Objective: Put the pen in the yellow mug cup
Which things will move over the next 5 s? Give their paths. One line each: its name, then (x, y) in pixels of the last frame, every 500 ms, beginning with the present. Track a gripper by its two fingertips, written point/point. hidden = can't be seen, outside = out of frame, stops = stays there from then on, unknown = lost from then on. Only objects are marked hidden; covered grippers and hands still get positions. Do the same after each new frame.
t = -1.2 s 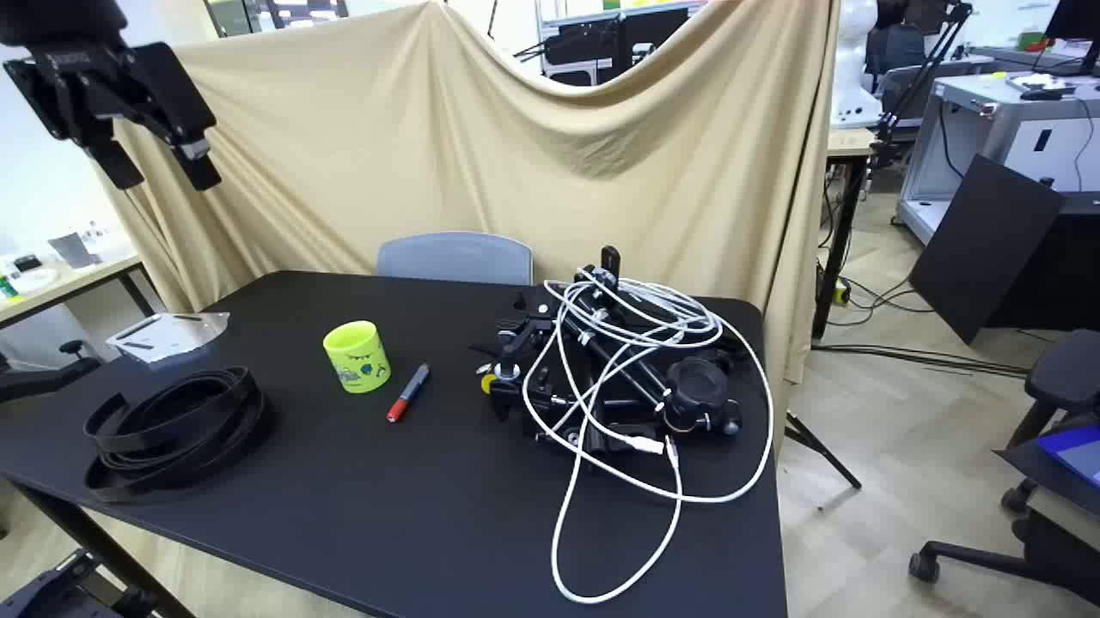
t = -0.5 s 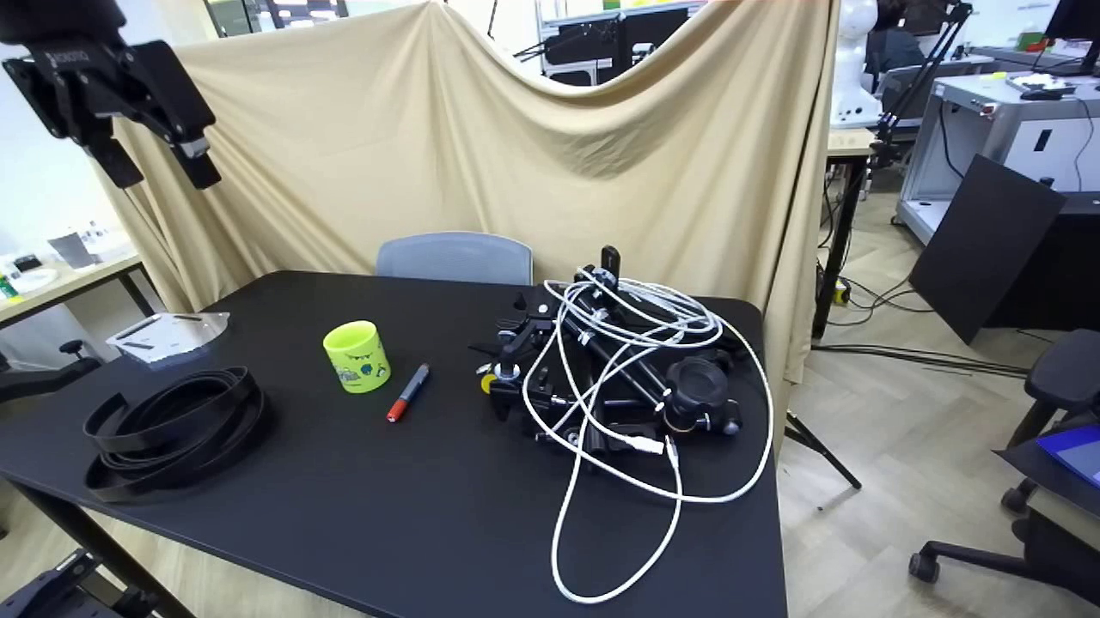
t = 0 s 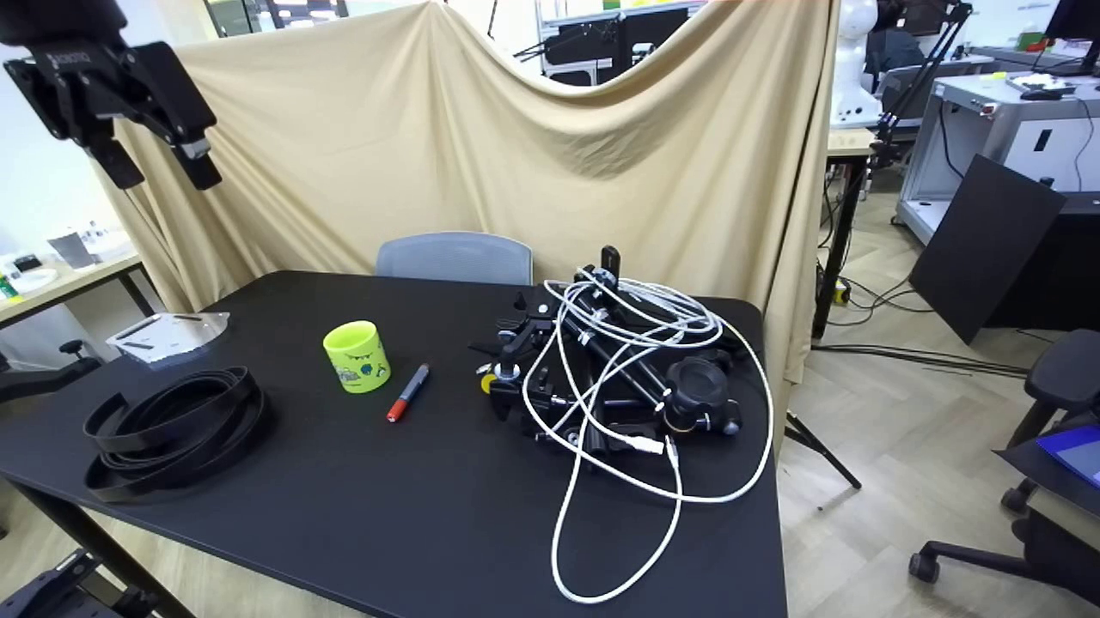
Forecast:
gripper: (209, 184)/(138, 183) (295, 208)/(231, 212) (354, 263)/(296, 268) (363, 280)/(306, 284) (388, 318)/(332, 319) (416, 348)/(363, 352) (419, 365)/(368, 370) (416, 382)/(366, 386) (417, 392)/(367, 396) (420, 401)/(375, 403) (412, 405)/(392, 405)

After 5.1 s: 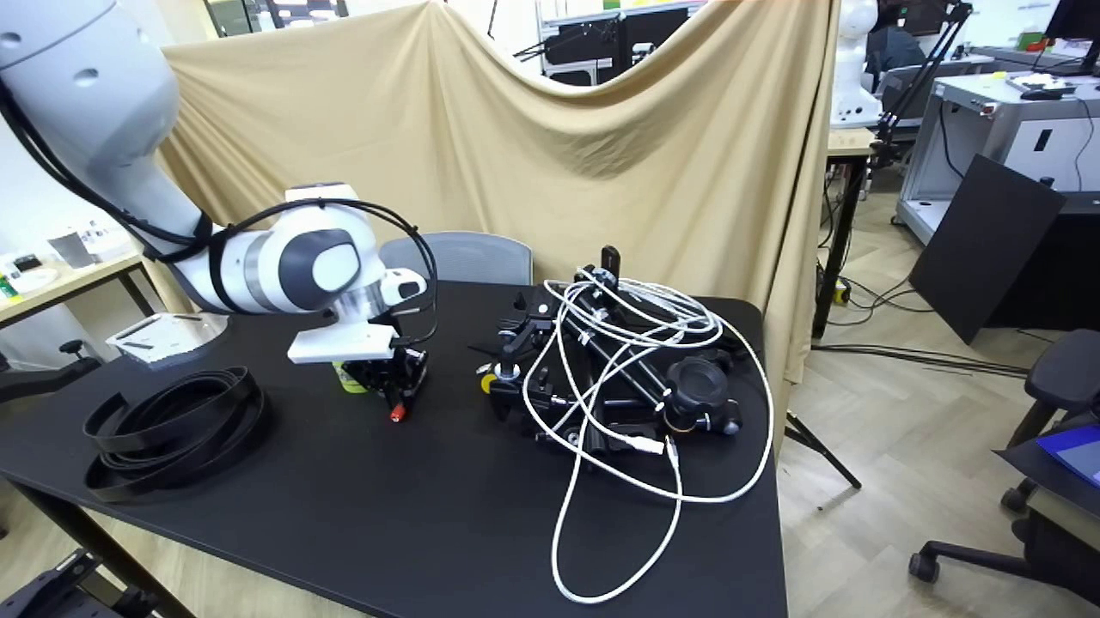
gray pen with red cap: (411, 393) (414, 388) (402, 360) (358, 330) (321, 304) (318, 314) (318, 321) (323, 324) (330, 328) (341, 333) (349, 335)
gripper: (409, 405)/(397, 405) (412, 402)/(401, 402) (401, 372)/(390, 373) (355, 335)/(342, 337) (320, 306)/(307, 307) (321, 309)/(307, 310) (313, 330)/(299, 331) (321, 327)/(306, 328) (332, 325)/(318, 326) (344, 328)/(331, 329) (353, 329)/(339, 330)

